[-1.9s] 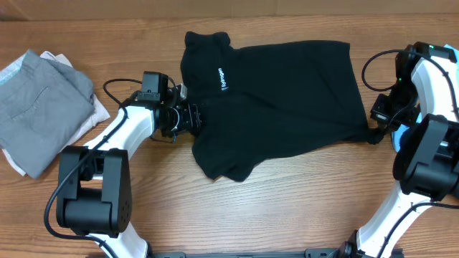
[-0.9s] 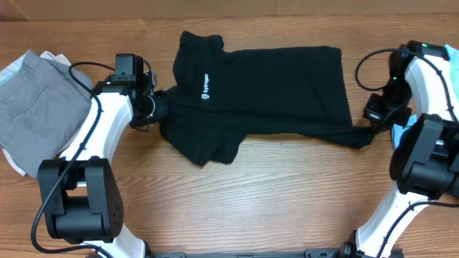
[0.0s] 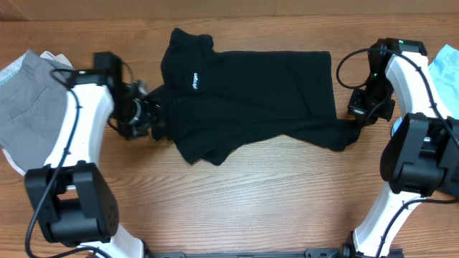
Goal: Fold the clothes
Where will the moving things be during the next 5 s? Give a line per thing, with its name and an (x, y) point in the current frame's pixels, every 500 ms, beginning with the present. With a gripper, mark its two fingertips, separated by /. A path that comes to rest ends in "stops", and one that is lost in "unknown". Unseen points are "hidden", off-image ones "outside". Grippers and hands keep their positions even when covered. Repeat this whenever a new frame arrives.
black t-shirt: (241, 96) (241, 96) (241, 96) (242, 96) (246, 97) (249, 97) (252, 95) stops
robot's left gripper: (152, 135)/(172, 124) (189, 160)/(207, 158) (181, 165)/(199, 160) (190, 159)/(190, 159) (170, 147)/(170, 147) (163, 145)/(163, 145) (172, 125)/(172, 125) (177, 106)/(179, 106) (179, 108)/(181, 107) (194, 107)/(203, 102) (196, 131)/(209, 125)
robot's right gripper: (359, 127)/(359, 127) (359, 128)/(359, 128) (359, 127)/(359, 127) (359, 127)/(359, 127) (377, 118)/(377, 118) (378, 125)/(378, 125) (378, 110)/(379, 110) (368, 100)/(370, 101) (359, 94)/(362, 95) stops

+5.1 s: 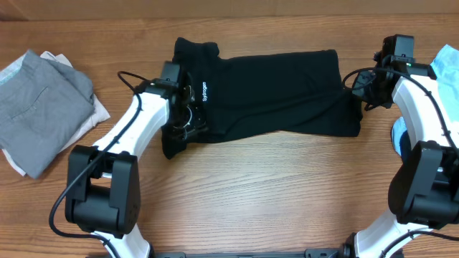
black t-shirt: (254, 95) (254, 95) (253, 95) (252, 95) (252, 95) (252, 95) (252, 95) (252, 95) (252, 95) (252, 95) (243, 94)
robot's left gripper: (195, 133)/(209, 127) (192, 121)/(197, 118) (183, 86)/(183, 86) (174, 99)/(186, 88) (145, 118)/(162, 104) (164, 111)/(165, 111) (145, 96)/(158, 87) (145, 98)/(164, 98) (152, 103)/(170, 110) (165, 102)/(175, 108) (141, 103)/(141, 103)

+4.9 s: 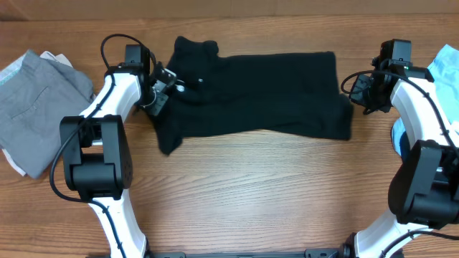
black t-shirt: (248, 95) (223, 90) (223, 90) (227, 91) (246, 93) (263, 97) stops
robot's left gripper: (153, 106)/(153, 106) (112, 94)/(140, 99) (154, 124)/(177, 121) (151, 132)/(175, 130) (154, 131)/(177, 127) (154, 155)/(172, 152) (147, 136)/(174, 130) (156, 112)/(159, 111) (165, 113)/(170, 112) (166, 112)/(173, 109) (165, 111)/(174, 109)
robot's right gripper: (356, 99)/(361, 101) (353, 105)/(359, 107) (312, 141)/(324, 146) (308, 145)/(308, 145) (350, 140)/(350, 140) (364, 143)/(364, 143) stops

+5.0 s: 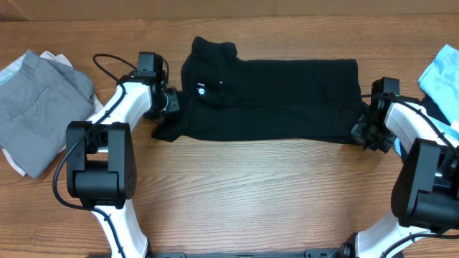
black t-shirt: (266, 97) (265, 98) (265, 98) (265, 98) (267, 99) (267, 99) (258, 113) (252, 124) stops
robot's left gripper: (165, 111)/(174, 109) (159, 114)/(167, 112) (134, 120)/(142, 118) (152, 111)/(159, 109) (182, 105)/(192, 103) (180, 121)/(192, 120) (162, 155)/(171, 154) (150, 80)/(181, 75) (175, 76)/(186, 74) (183, 76)/(183, 76) (183, 78)/(183, 77)
robot's right gripper: (366, 144)/(367, 145) (366, 144)/(367, 145) (365, 144)/(367, 145) (360, 140)/(373, 147) (360, 107)/(371, 113) (344, 120)/(354, 125) (349, 147)/(356, 150) (341, 117)/(360, 127) (339, 113)/(358, 124) (340, 88)/(364, 99) (319, 74)/(344, 80)

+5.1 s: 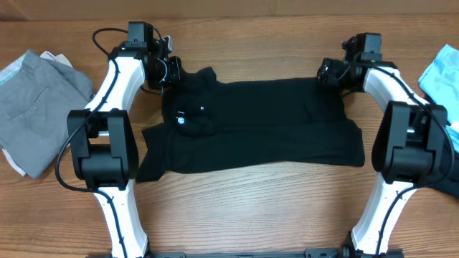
black t-shirt: (252, 125) (252, 125) (252, 125) (254, 127) (258, 133) (258, 140) (258, 141) (258, 141) (258, 141) (258, 141) (254, 140)
robot's left gripper: (183, 78)/(183, 77) (184, 79)/(184, 79) (185, 79)/(185, 79) (188, 78)/(188, 78) (193, 103)/(194, 103) (183, 127)/(184, 127) (175, 147)/(187, 145) (189, 120)/(199, 119) (198, 142)/(206, 140) (196, 146)/(206, 145) (195, 135)/(203, 133)
robot's right gripper: (320, 73)/(342, 79) (327, 72)/(338, 76) (335, 78)/(336, 78) (349, 85)/(350, 85) (366, 108)/(369, 109) (371, 131)/(375, 132) (370, 139)/(380, 143) (352, 130)/(363, 134) (348, 134)/(372, 147) (338, 141)/(344, 145) (357, 126)/(358, 127)

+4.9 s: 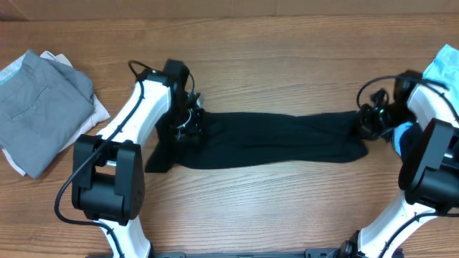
black t-shirt: (257, 140) (246, 139) (241, 139) (240, 139) (239, 139) (239, 139) (239, 139) (239, 139) (239, 139) (239, 139) (214, 140)
robot's left gripper: (198, 141)/(204, 140) (185, 136)/(193, 134) (185, 137)/(193, 134) (185, 137)/(193, 134) (185, 137)/(193, 134) (184, 137)/(193, 134) (183, 138)/(192, 136) (182, 140)/(192, 137) (165, 139)/(194, 133) (188, 146)/(189, 145) (161, 141)/(161, 141)
robot's right gripper: (350, 135)/(351, 135) (326, 127)/(327, 128) (277, 131)/(284, 131) (258, 136)/(268, 134) (305, 109)/(319, 110) (261, 157)/(271, 156) (285, 109)/(299, 109) (259, 126)/(270, 125) (292, 101)/(307, 102) (291, 102)/(306, 103) (297, 104)/(315, 105)

